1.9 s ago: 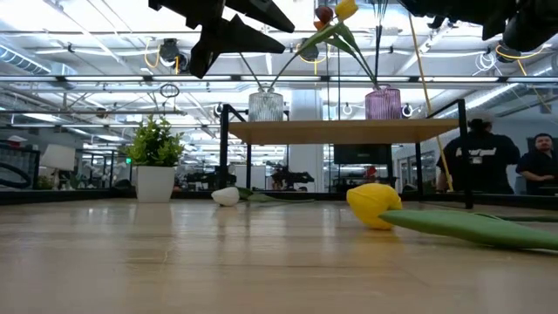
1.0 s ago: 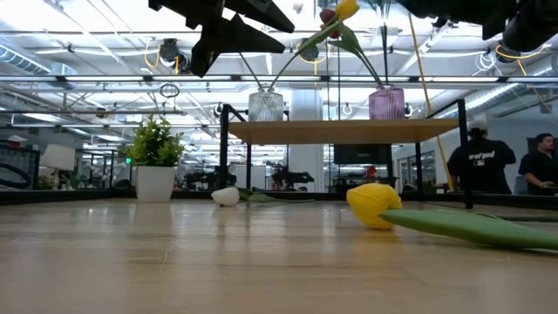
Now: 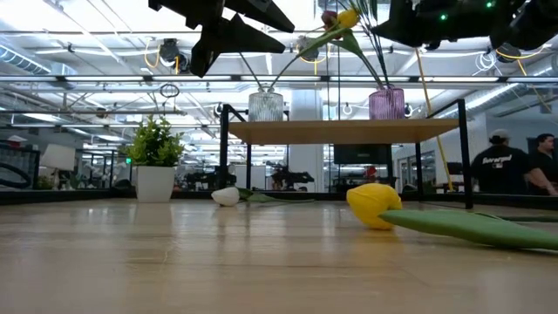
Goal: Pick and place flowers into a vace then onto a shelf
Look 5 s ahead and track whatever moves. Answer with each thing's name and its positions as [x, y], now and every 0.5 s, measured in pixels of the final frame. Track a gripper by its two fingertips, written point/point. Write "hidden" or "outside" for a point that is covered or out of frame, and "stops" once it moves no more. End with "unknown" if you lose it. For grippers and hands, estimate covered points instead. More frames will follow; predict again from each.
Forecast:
white tulip: [255, 196] [255, 196] [255, 196] [255, 196] [255, 196] [252, 191] [266, 130] [271, 56] [265, 68] [269, 66] [281, 61]
robot's left gripper: [284, 47]/[292, 29] [285, 47]/[292, 29] [256, 88]/[266, 79] [234, 177]/[246, 176] [229, 189]/[242, 188] [231, 205]/[233, 204] [242, 121]/[242, 120] [207, 36]/[207, 35] [214, 44]/[214, 43] [216, 34]/[216, 32] [219, 29]/[219, 26]
robot's right gripper: [374, 33]/[377, 35] [381, 24]/[387, 27] outside outside outside outside outside outside [285, 19]/[282, 32] [278, 44]/[276, 54] [280, 47]/[278, 53]

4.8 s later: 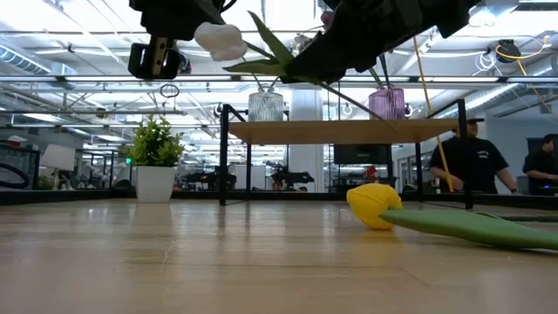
white tulip: [276, 63] [289, 57] [297, 42] [301, 24] hidden hidden hidden hidden [247, 4] [259, 11] [260, 27]
robot's left gripper: [220, 32]/[221, 29] [216, 41]/[218, 28] [218, 55]/[222, 21] [234, 49]/[243, 18] outside outside outside outside outside outside outside
robot's right gripper: [282, 45]/[278, 55] [282, 42]/[282, 44] [300, 51]/[300, 53] outside/[288, 1] outside outside outside outside outside stops

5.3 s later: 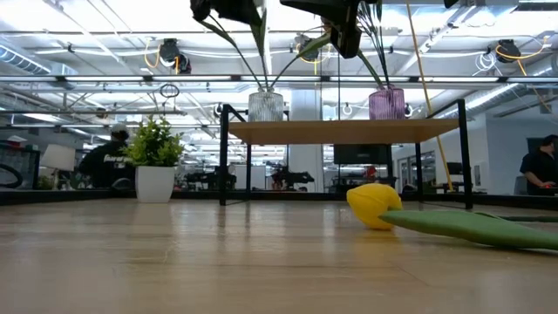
white tulip: [258, 37] [251, 44] [245, 49] [241, 49] stops
dark-stemmed flower sprig: [541, 220] [541, 220] [541, 220] [541, 220] [541, 220] [541, 220] [541, 220] [541, 220] [541, 220] [549, 229] [549, 229]
robot's left gripper: [259, 22]/[261, 22] [255, 37]/[266, 31] [242, 51]/[255, 42] [224, 11]/[237, 0] outside outside outside outside outside outside outside

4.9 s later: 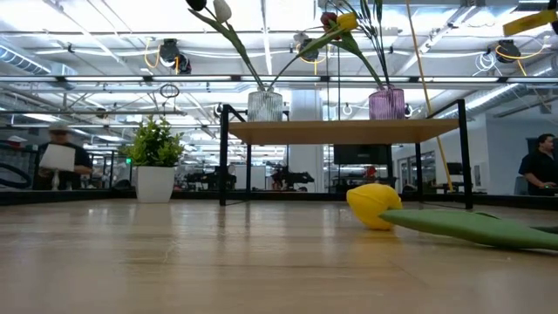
dark-stemmed flower sprig: [549, 229] [548, 228] hidden hidden [331, 9] [325, 9] [317, 9] hidden hidden hidden hidden

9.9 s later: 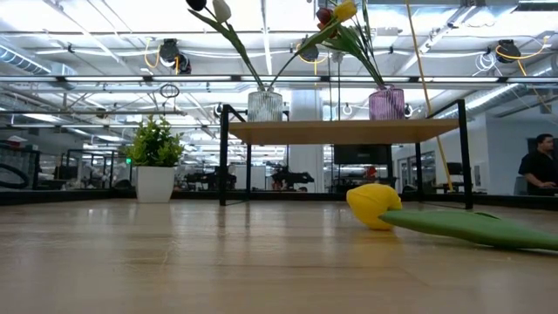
dark-stemmed flower sprig: hidden hidden hidden hidden [279, 3] [278, 8] [277, 16] [281, 29] [282, 37] [281, 43] [283, 47]
robot's left gripper: outside outside outside outside outside outside outside outside [294, 16]/[296, 16] [285, 28]/[289, 29] [286, 27]/[290, 27]

